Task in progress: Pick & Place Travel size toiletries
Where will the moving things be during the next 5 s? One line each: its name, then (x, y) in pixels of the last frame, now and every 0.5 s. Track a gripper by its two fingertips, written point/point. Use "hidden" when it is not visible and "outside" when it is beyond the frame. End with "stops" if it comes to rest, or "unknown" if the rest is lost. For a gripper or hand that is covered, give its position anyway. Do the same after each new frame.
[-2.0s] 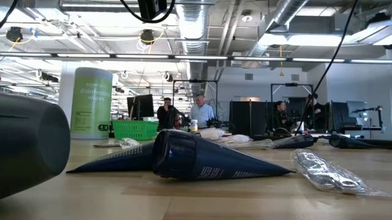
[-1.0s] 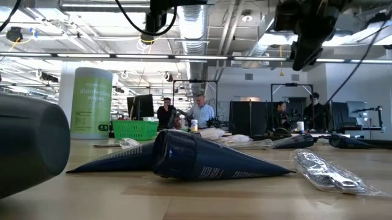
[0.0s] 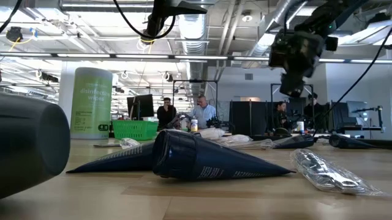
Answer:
robot's right gripper: (282, 92)/(282, 95) (305, 110)/(295, 113) (306, 127)/(291, 128) (305, 134)/(290, 135) (309, 140)/(294, 140) (306, 139)/(292, 139) (309, 143)/(294, 143) (307, 143)/(296, 143) (306, 143)/(298, 143) (305, 143)/(294, 142) (313, 148)/(300, 148)

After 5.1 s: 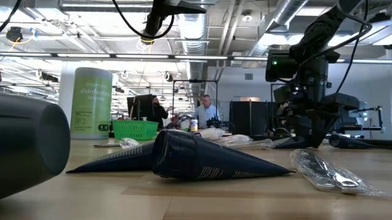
dark blue toiletry tube: (295, 142) (295, 142) (295, 142) (287, 134) (280, 123) (282, 107) hidden hidden hidden hidden hidden
robot's left gripper: (206, 10)/outside (206, 10)/outside (206, 10)/outside (206, 10)/outside (205, 13)/outside (200, 18)/outside (188, 13)/outside outside outside outside outside
robot's right gripper: (313, 148)/(301, 148) (310, 148)/(299, 148) (310, 148)/(303, 148) (302, 137)/(296, 137) (297, 125)/(292, 126) (301, 106)/(294, 109) (307, 55)/(297, 63) outside/(351, 5) outside outside outside

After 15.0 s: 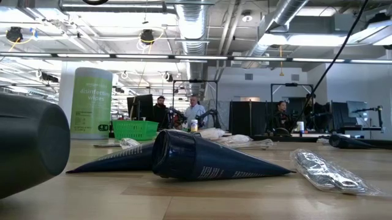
robot's left gripper: outside outside outside outside outside outside (180, 21)/outside (182, 42)/(191, 24) (177, 47)/(186, 31) (173, 41)/(183, 26) (173, 39)/(183, 24)
robot's right gripper: outside outside outside outside (381, 50)/(377, 54) (285, 32)/(285, 38) (264, 61)/(263, 66) (264, 113)/(261, 114) (256, 118)/(250, 120) (263, 140)/(253, 141) (269, 159)/(258, 158)

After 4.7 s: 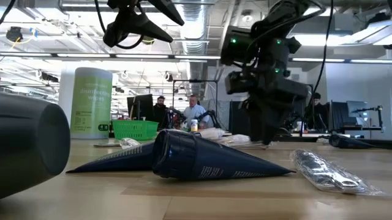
clear plastic-wrapped toiletry packet: (250, 145) (251, 145) (255, 140) (250, 103) (240, 47) (236, 15) hidden hidden hidden hidden hidden
robot's left gripper: (173, 40)/(183, 25) (173, 39)/(183, 23) (174, 38)/(184, 23) (175, 37)/(184, 22) (184, 27)/(193, 11) (203, 2)/outside outside outside outside outside outside
robot's right gripper: (263, 145)/(253, 145) (266, 156)/(258, 155) (267, 152)/(264, 152) (247, 108)/(246, 109) (238, 48)/(238, 51) outside outside outside outside outside outside

